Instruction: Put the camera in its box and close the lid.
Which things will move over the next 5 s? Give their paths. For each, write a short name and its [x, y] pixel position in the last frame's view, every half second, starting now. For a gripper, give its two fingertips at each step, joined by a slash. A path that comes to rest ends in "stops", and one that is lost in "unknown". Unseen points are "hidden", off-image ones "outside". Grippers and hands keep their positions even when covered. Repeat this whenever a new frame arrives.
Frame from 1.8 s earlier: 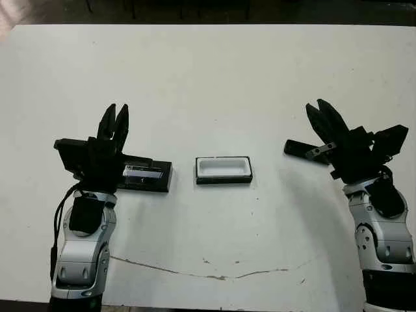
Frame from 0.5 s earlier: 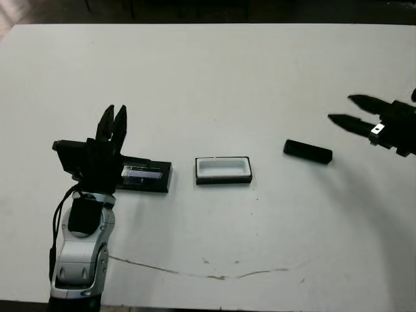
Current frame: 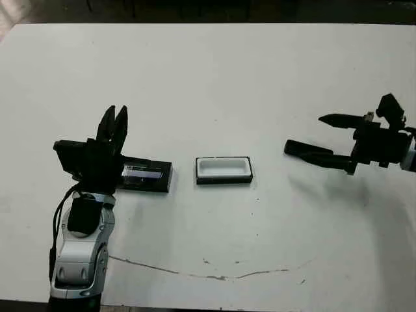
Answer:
small black camera: [308, 151] [308, 151] [308, 151] [308, 150] [309, 146] [301, 134] [262, 122] [236, 148] [233, 158] [232, 161] [233, 163]
right gripper: [298, 155]/[318, 119] [299, 159]/[320, 126] [300, 164]/[319, 132] [303, 161]/[315, 139] [306, 155]/[313, 139] [300, 146]/[305, 127] [260, 135]/[264, 112] [238, 160]/[238, 136] [235, 169]/[234, 146] [234, 172]/[233, 149] [235, 173]/[234, 151]

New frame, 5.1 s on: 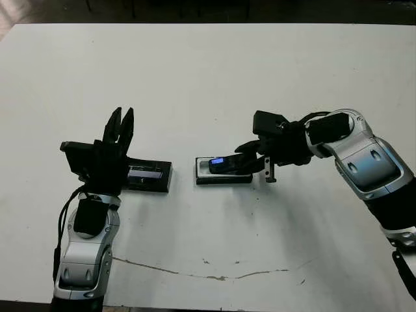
small black camera: [233, 163] [230, 165] [226, 166] [222, 166] stops
left gripper: [120, 107]/[132, 108] [121, 108]/[133, 108] [121, 110]/[133, 110] [121, 111]/[133, 111] [116, 110]/[127, 110] [110, 110]/[122, 110] [108, 108]/[121, 113] [121, 101]/[135, 132] [138, 117]/[140, 163] [150, 140]/[140, 191] [142, 155]/[137, 195]
right gripper: [235, 173]/[234, 151] [232, 174]/[231, 152] [228, 174]/[226, 152] [224, 174]/[222, 152] [231, 152]/[242, 122] [238, 131]/[262, 91] [249, 114]/[279, 73] [276, 120]/[288, 104] [284, 123]/[291, 115] stops

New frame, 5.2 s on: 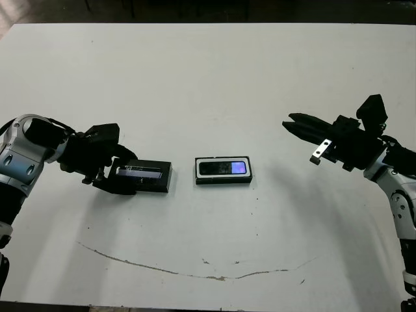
black box lid: [140, 175] [133, 169] [151, 164] [171, 160] [189, 158] [197, 165] [209, 163] [219, 165] [226, 168] stops
left gripper: [138, 160]/[136, 193] [125, 156]/[129, 188] [142, 153]/[148, 184] [161, 150]/[168, 181] [178, 148]/[187, 179] [188, 154]/[192, 186] [198, 153]/[206, 185] [207, 153]/[215, 185] [216, 153]/[221, 186] [216, 154]/[223, 186] [212, 155]/[221, 188]

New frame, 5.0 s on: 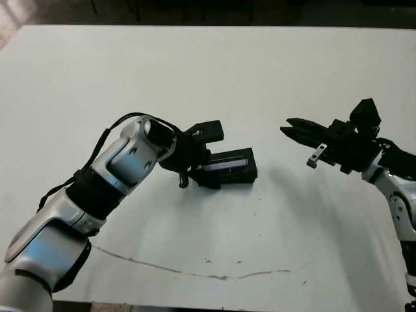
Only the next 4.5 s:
left gripper: [212, 155]/[220, 188] [214, 156]/[220, 189] [226, 152]/[232, 193] [222, 143]/[231, 197] [188, 130]/[204, 181] [167, 111]/[192, 153] [204, 115]/[227, 136] [239, 149]/[248, 156] [222, 148]/[230, 155] [156, 92]/[167, 96]
right gripper: [280, 128]/[286, 120] [279, 129]/[285, 121] [278, 128]/[284, 120] [277, 129]/[284, 121] [277, 130]/[283, 121] [277, 127]/[284, 119] [283, 117]/[290, 110] [291, 113]/[300, 107] [291, 112]/[300, 106] [292, 108]/[301, 102]

